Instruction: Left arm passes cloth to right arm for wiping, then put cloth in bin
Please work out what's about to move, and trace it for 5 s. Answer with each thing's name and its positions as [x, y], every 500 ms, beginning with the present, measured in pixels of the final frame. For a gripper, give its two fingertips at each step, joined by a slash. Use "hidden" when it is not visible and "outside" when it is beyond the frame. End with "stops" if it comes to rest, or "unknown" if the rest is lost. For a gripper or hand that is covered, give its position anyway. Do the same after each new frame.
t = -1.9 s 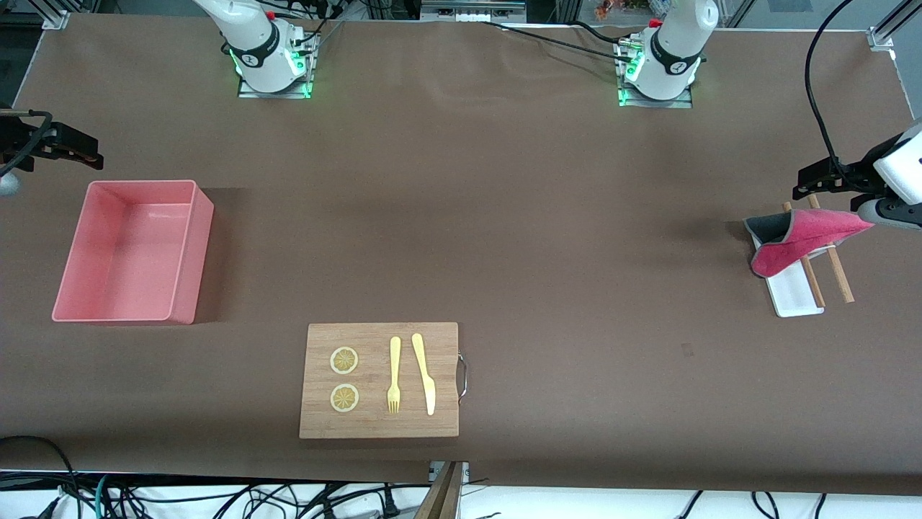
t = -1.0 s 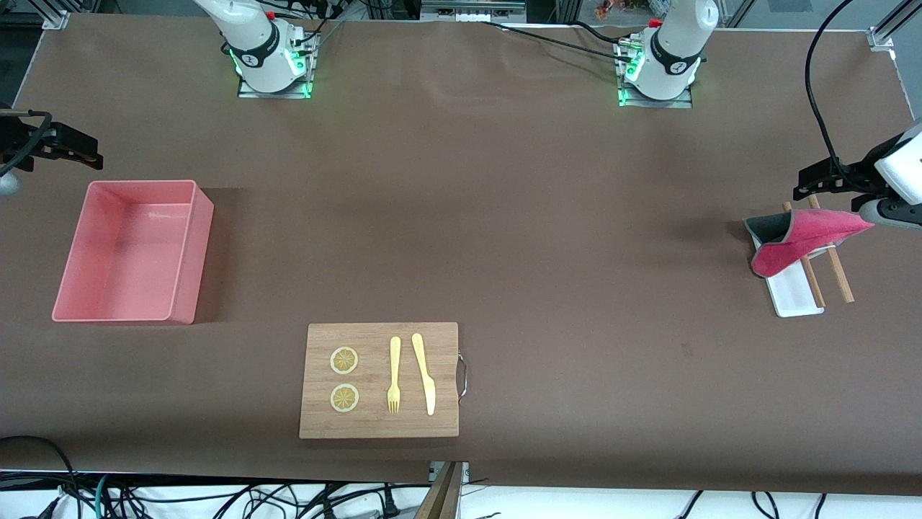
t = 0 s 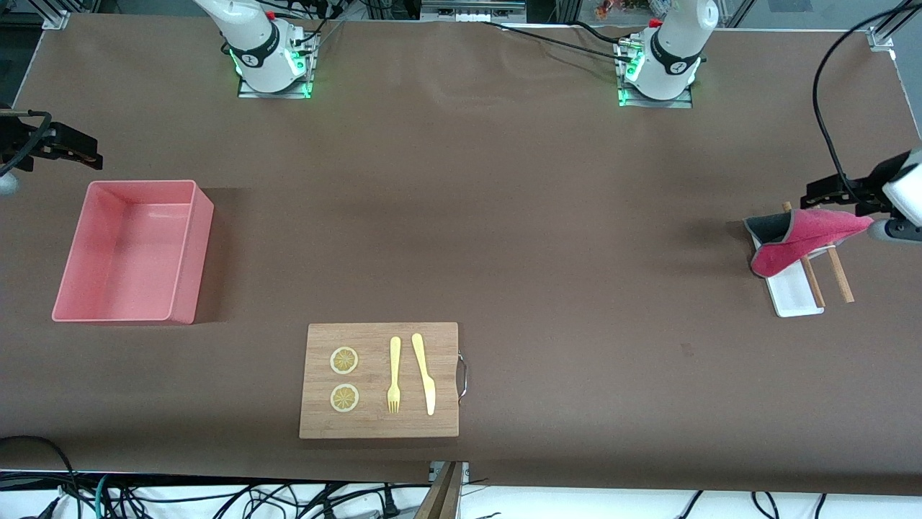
pink cloth: [800, 239] [798, 239] [797, 239] [796, 239] [796, 239] [780, 236] [746, 230] [713, 223] [530, 205] [375, 177] [310, 162]
robot's left gripper: [804, 204]/[856, 210] [819, 219]/[860, 237] [829, 219]/[858, 252] [842, 212]/[866, 244] [837, 221]/[850, 240] [850, 228]/[851, 229] [870, 211]/[871, 212] [757, 198]/[758, 199] [532, 173]/[533, 174] [336, 144]/[337, 144] [289, 132]/[289, 132]
robot's right gripper: [33, 165]/[97, 164] [33, 165]/[97, 164] [33, 165]/[97, 164] [33, 165]/[97, 164] [33, 165]/[97, 164] [33, 165]/[97, 164] [32, 165]/[96, 164] [32, 165]/[96, 164] [31, 165]/[95, 164] [43, 175]/[104, 174] [74, 189]/[130, 185]

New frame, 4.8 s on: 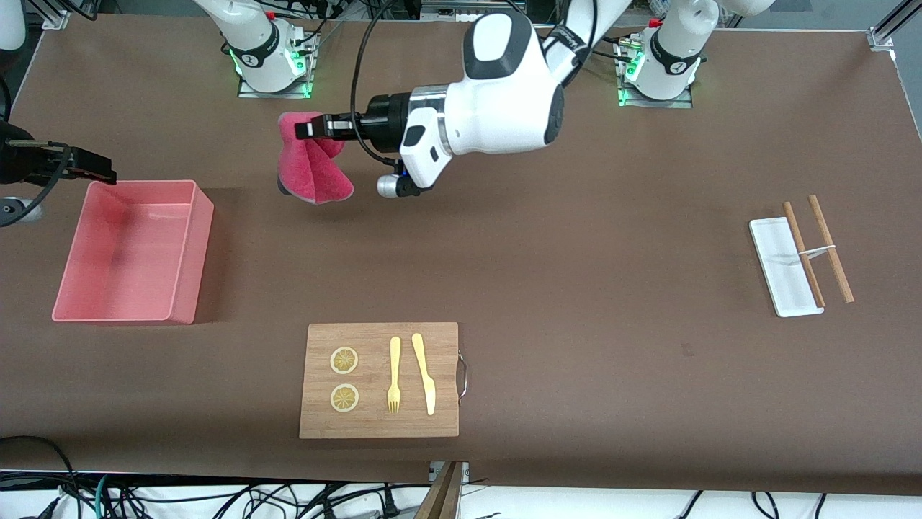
robot's right gripper: [52, 181]/[112, 179] [119, 195]/[168, 194] [177, 219]/[216, 225] [242, 239]/[279, 251] [268, 238]/[301, 252] [284, 204]/[318, 218] [287, 184]/[323, 197] [305, 185]/[315, 188] stops

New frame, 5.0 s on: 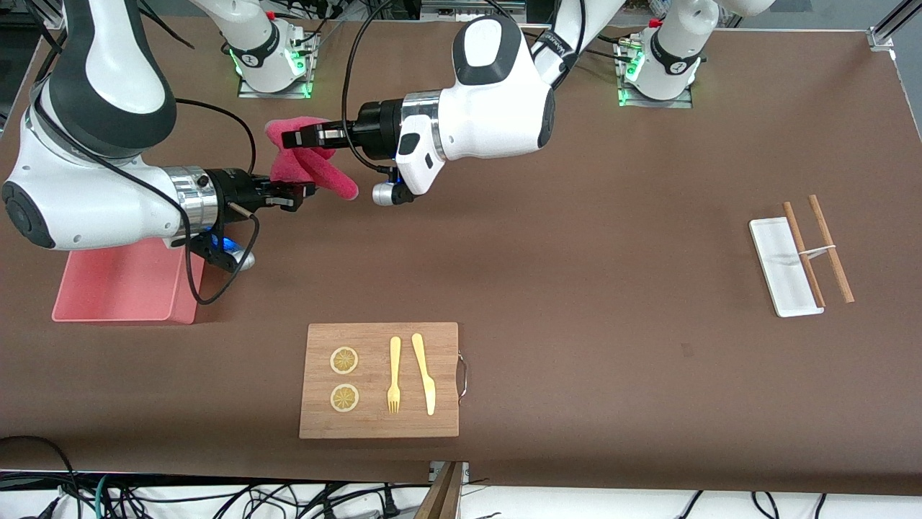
pink cloth: [308, 157] [318, 171] [327, 185] [339, 199] [389, 215] [425, 228] [400, 237] [339, 251] [288, 257] [282, 261] [327, 256]
robot's left gripper: [283, 138]/[283, 138] [279, 145]/[295, 144] [329, 183]/[363, 180] [509, 249]/[540, 242] [639, 186]/[681, 186] [714, 164]/[766, 158] [750, 203]/[802, 193] [746, 202]/[801, 201] stops
robot's right gripper: [311, 187]/[312, 187] [311, 187]/[312, 188] [312, 188]/[312, 188] [328, 191]/[329, 191] [378, 212]/[379, 212] [415, 222]/[416, 222] [366, 241]/[366, 241] [286, 252]/[287, 252] [233, 255]/[233, 255] [231, 255]/[232, 255] [307, 253]/[307, 253]

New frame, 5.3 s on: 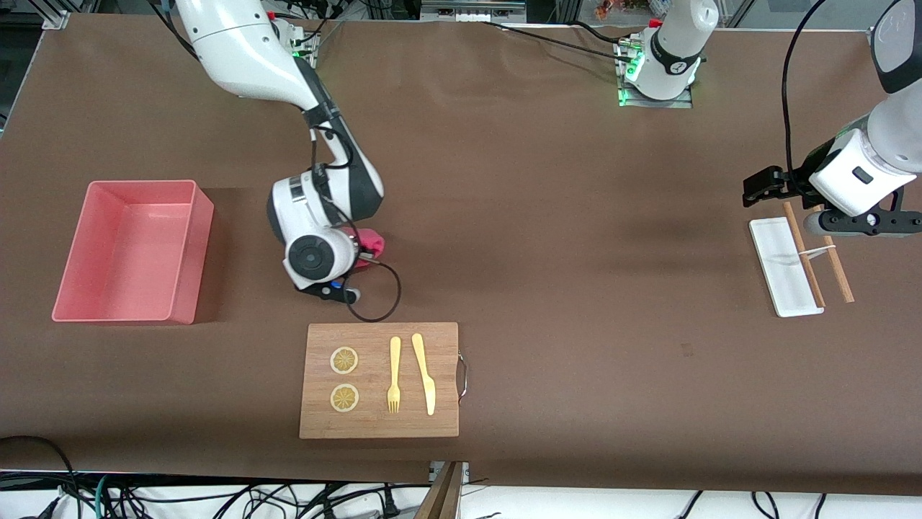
pink cloth: [363, 248] [414, 245] [377, 250] [341, 251] [293, 257] [235, 236] [174, 212] [114, 201] [117, 223] [138, 248] [147, 253]
robot's left gripper: [746, 201]/[801, 202] [740, 200]/[795, 202] [737, 200]/[793, 203] [736, 200]/[792, 203] [726, 201]/[780, 204] [716, 204]/[770, 207] [710, 202]/[764, 203] [705, 201]/[758, 201] [704, 199]/[757, 199] [703, 198]/[758, 197] [696, 196]/[751, 194]
robot's right gripper: [349, 248]/[349, 248] [399, 240]/[400, 240] [342, 244]/[342, 244] [296, 253]/[297, 253] [246, 259]/[247, 259] [200, 230]/[201, 231] [108, 189]/[109, 189] [52, 185]/[53, 185] [72, 211]/[73, 211] [107, 236]/[108, 236] [127, 247]/[134, 246]

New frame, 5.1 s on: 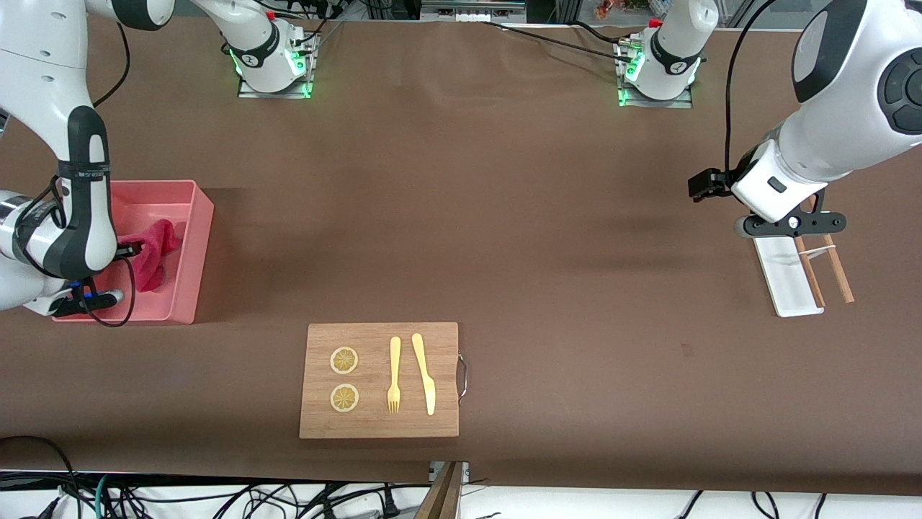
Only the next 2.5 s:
robot's right gripper: [122, 248]/[136, 246] [74, 242]/[118, 234] [47, 219]/[94, 209] [43, 196]/[98, 189] [67, 148]/[123, 144] [30, 125]/[91, 123]

